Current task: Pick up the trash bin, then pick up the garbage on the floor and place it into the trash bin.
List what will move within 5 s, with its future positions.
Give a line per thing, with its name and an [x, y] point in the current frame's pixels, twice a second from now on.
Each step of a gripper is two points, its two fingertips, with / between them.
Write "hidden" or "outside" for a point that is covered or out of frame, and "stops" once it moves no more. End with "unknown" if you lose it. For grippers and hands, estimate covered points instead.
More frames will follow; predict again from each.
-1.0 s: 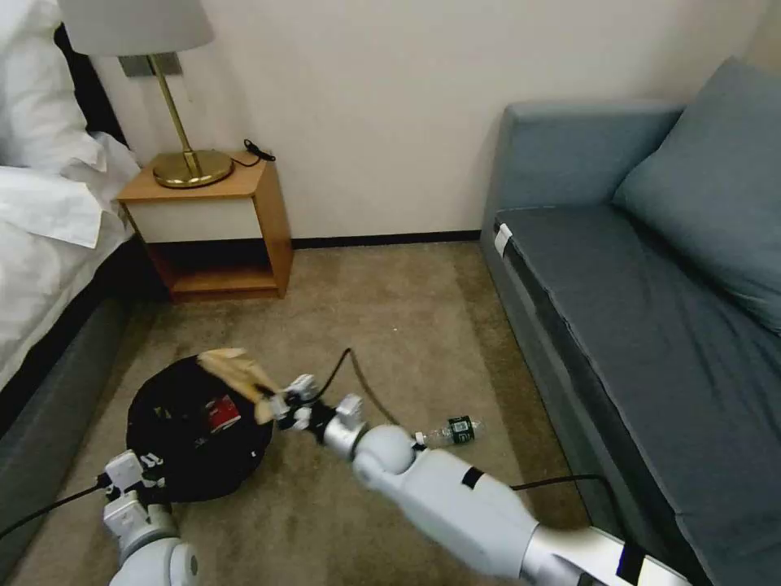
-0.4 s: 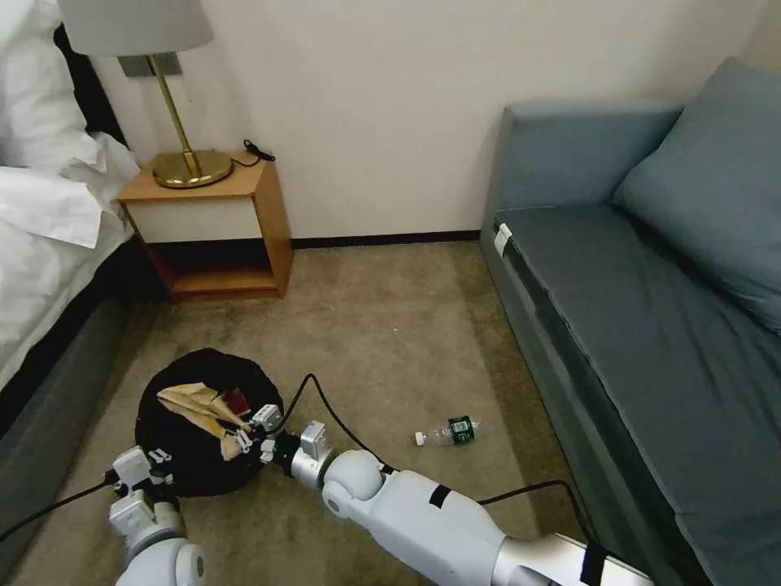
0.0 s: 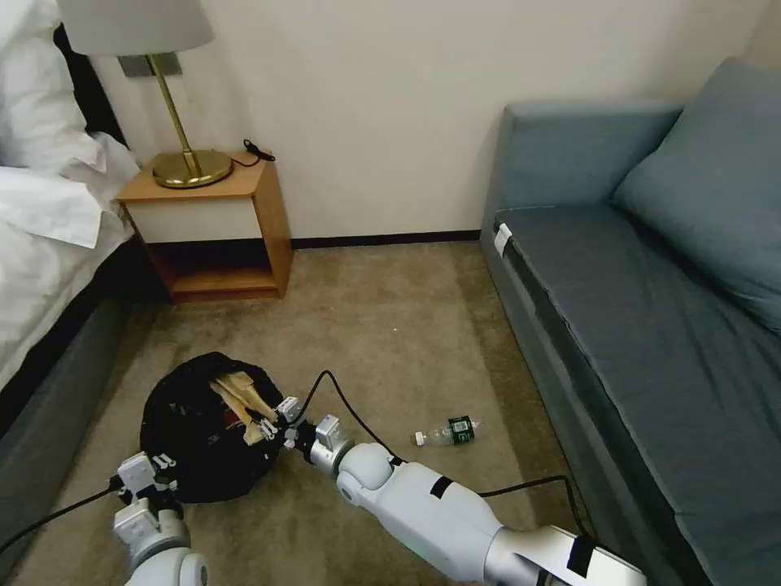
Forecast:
trash bin with black liner: [212, 427] [214, 427] [207, 419] [208, 420] [212, 422] [217, 420] [219, 420] [220, 419] [220, 418] [222, 418] [227, 417]
crumpled brown paper: [244, 403] [229, 422] [227, 418] [227, 418] [232, 420] [237, 419] [238, 419] [239, 417] [239, 417] [242, 417] [245, 416]
clear plastic bottle with green label: [448, 432] [448, 432] [448, 432] [448, 432] [448, 432] [448, 432] [446, 435] [414, 420] [323, 401] [267, 396] [253, 399]
robot's left gripper: [149, 441]/[150, 440] [151, 441]/[152, 440] [143, 433]/[144, 432] [144, 433]/[145, 432] [147, 436]/[148, 435] [154, 432]/[154, 432] [155, 433]/[156, 432] [155, 430]/[156, 430] [155, 432]/[156, 432] [155, 428]/[156, 428] [164, 427]/[165, 426]
robot's right gripper: [255, 404]/[248, 410] [239, 389]/[209, 417] [306, 406]/[286, 455] [401, 410]/[403, 456] [433, 404]/[439, 447] [449, 409]/[453, 450] [447, 424]/[449, 448] [425, 418]/[425, 428] [322, 401]/[319, 411] [239, 383]/[232, 391] [245, 401]/[238, 411]

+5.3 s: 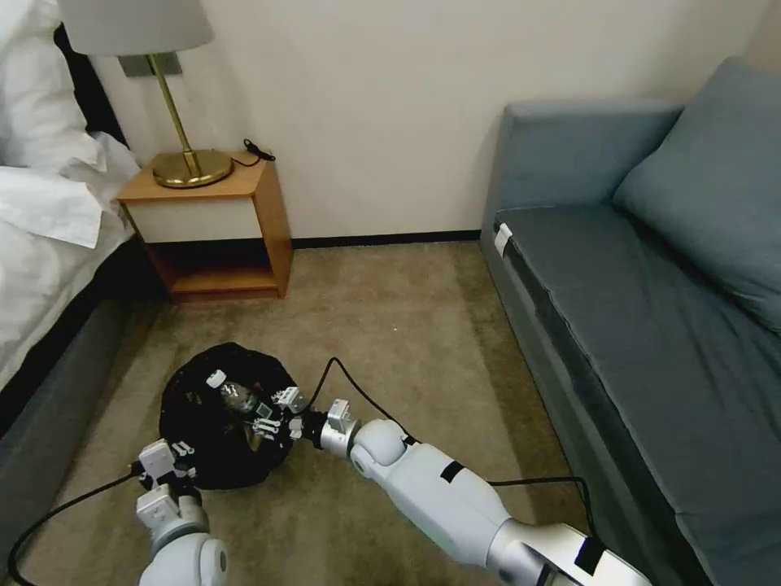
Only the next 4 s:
trash bin with black liner: [229, 416] [228, 417] [210, 404] [199, 406] [205, 414] [214, 414] [223, 414] stops
crumpled brown paper: [248, 415] [247, 414] [235, 397] [228, 398] [230, 407] [235, 409] stops
clear plastic bottle with green label: [244, 400] [224, 410] [205, 403] [204, 416] hidden hidden hidden hidden hidden
robot's left gripper: [168, 428]/[169, 427] [166, 429]/[167, 428] [143, 429]/[144, 428] [163, 447]/[163, 446] [171, 480]/[171, 479] [170, 481]/[180, 457] [73, 501]/[116, 443] [29, 427]/[114, 391] [123, 397]/[197, 383]
robot's right gripper: [250, 397]/[237, 413] [256, 387]/[228, 427] [280, 316]/[243, 352] [427, 287]/[396, 307] [448, 298]/[418, 323] [447, 303]/[416, 329] [454, 300]/[421, 321] [462, 313]/[428, 321] [462, 324]/[429, 327]

